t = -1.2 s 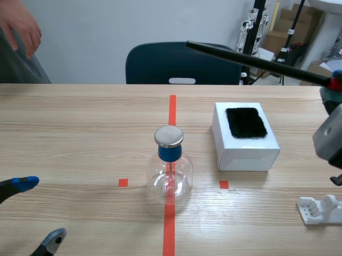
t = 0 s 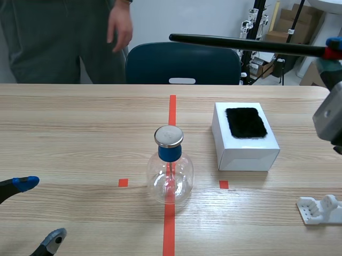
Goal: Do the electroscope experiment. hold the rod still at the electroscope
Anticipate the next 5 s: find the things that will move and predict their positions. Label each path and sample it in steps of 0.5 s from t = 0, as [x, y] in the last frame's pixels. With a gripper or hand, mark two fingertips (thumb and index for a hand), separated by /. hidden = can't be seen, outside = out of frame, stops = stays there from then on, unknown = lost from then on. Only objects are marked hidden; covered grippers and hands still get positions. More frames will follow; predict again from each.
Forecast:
black rod with red end: [258, 46] [237, 63] [212, 88] [215, 94] [219, 94] stops
hand on the left: outside outside [125, 57]/[127, 68] [162, 80]/[156, 98] [173, 109]/[164, 131] [167, 98]/[155, 113] [116, 75]/[104, 81] [11, 60]/[9, 70] outside outside outside
hand on the right: [109, 42]/[114, 51] [171, 35]/[170, 42] [222, 37]/[215, 43] [218, 41]/[213, 41] [225, 45]/[220, 42] [223, 45]/[218, 42] [217, 45]/[212, 42] [205, 44]/[200, 44] [109, 37]/[114, 41] [48, 37]/[58, 45] [22, 44]/[34, 54]
robot's right gripper: [324, 52]/[331, 42] [279, 40]/[282, 31] [263, 69]/[264, 62] [265, 72]/[265, 66] [268, 72]/[268, 65] stops

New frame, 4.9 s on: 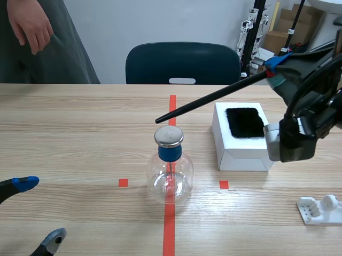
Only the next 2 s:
black rod with red end: [219, 94] [219, 94] [219, 94] [227, 94] [239, 92]
hand on the right: [22, 44]/[34, 54] [21, 43]/[33, 52] [21, 41]/[33, 51] [35, 43]/[47, 52] [55, 46]/[65, 55]
robot's right gripper: [268, 72]/[268, 65] [268, 72]/[268, 65] [268, 72]/[268, 65] [268, 68]/[269, 61] [315, 100]/[321, 91]

